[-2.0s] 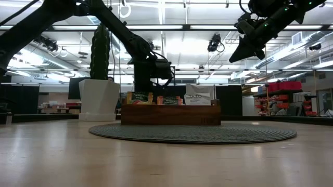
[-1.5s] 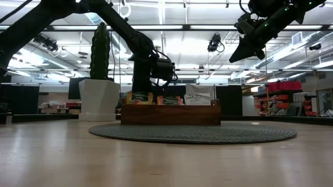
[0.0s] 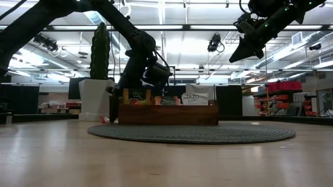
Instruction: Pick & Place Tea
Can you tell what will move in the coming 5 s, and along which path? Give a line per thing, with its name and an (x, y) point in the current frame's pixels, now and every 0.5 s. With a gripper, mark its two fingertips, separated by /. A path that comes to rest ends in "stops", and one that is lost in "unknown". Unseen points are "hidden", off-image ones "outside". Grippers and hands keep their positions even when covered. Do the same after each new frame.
orange tea packet: (109, 120) (109, 120) (110, 121) (110, 121) (110, 121) (110, 121) (110, 121) (110, 121) (109, 121) (114, 109) (120, 92)
robot's left gripper: (110, 120)/(110, 120) (112, 110)/(112, 110) (139, 78)/(141, 78) (141, 56)/(149, 51) (107, 79)/(118, 72) (80, 107)/(93, 102) (86, 113)/(97, 108) (94, 120)/(105, 115) (100, 123)/(106, 120) (107, 119)/(107, 119) (115, 93)/(115, 93)

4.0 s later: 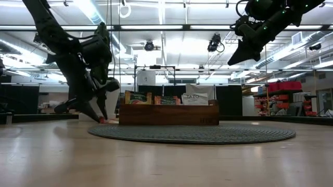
orange tea packet: (109, 121) (114, 109) (120, 92) (129, 61) (142, 22) (147, 8) (149, 6) (149, 4) (151, 5) (154, 6) (170, 16)
robot's left gripper: (100, 123)/(106, 120) (107, 119)/(107, 119) (115, 93)/(115, 93) (126, 62)/(127, 61) (137, 26)/(137, 25) (140, 9)/(140, 9) (143, 9)/(143, 9) (144, 7)/(144, 6) (144, 6)/(144, 6) (146, 5)/(147, 2) (146, 9)/(148, 2)
robot's right gripper: (228, 64)/(228, 64) (228, 64)/(228, 64) (226, 62)/(226, 62) (217, 45)/(217, 45) (207, 24)/(207, 25) (188, 2)/(190, 12) (163, 0)/(166, 11) outside/(154, 10) (152, 5)/(152, 6) (158, 5)/(158, 5) (178, 17)/(178, 17)

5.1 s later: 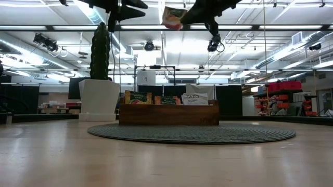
orange tea packet: (174, 19) (177, 22) (178, 28) (178, 27) (176, 30) (162, 41) (148, 52) (137, 63) (140, 76) (143, 89) (144, 96)
robot's left gripper: (146, 14)/(148, 7) (148, 13)/(149, 5) (165, 17)/(166, 1) (174, 23)/(176, 10) (174, 21)/(174, 19) (167, 18)/(167, 18) (142, 21)/(142, 21) (132, 61)/(132, 61) (135, 81)/(135, 81) (138, 86)/(138, 86) (139, 94)/(139, 94)
robot's right gripper: (181, 21)/(181, 21) (186, 25)/(186, 25) (188, 32)/(188, 32) (189, 31)/(189, 31) (187, 30)/(187, 30) (189, 28)/(189, 33) (195, 21)/(197, 28) (197, 27)/(199, 33) (198, 30)/(201, 35) stops

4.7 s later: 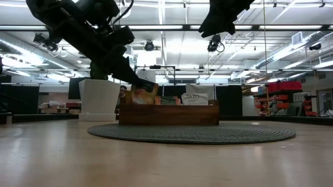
robot's left gripper: (142, 85)/(142, 85) (139, 94)/(139, 94) (138, 84)/(140, 82) (139, 46)/(139, 45) (131, 12)/(131, 12) (111, 5)/(111, 5) (102, 17)/(102, 17) (95, 16)/(95, 16) (87, 29)/(87, 28) (88, 31)/(88, 31) (87, 37)/(87, 37)
robot's right gripper: (199, 32)/(202, 37) (199, 32)/(202, 37) (200, 33)/(203, 37) (194, 29)/(194, 29) (183, 25)/(183, 25) (209, 19)/(209, 19) (238, 47)/(238, 47) (247, 43)/(247, 43) (257, 40)/(257, 40) (258, 47)/(258, 47) (259, 49)/(259, 49)

